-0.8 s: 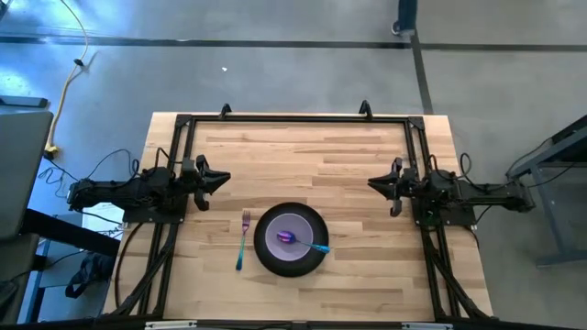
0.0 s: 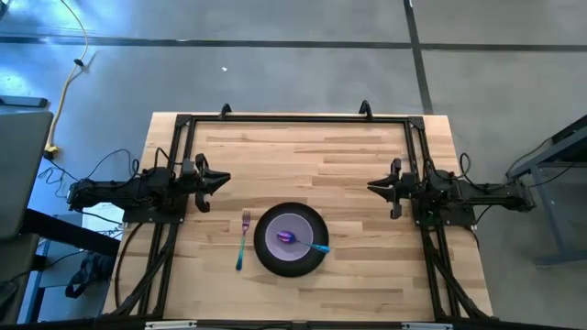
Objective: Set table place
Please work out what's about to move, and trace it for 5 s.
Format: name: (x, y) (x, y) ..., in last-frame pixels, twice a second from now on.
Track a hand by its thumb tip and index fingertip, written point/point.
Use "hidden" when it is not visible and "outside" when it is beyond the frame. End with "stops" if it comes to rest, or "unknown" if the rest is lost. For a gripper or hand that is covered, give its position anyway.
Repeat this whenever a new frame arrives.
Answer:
human hand: outside outside outside outside outside (3, 300)/(15, 303) (4, 292)/(16, 295) (10, 281)/(21, 284) outside outside outside

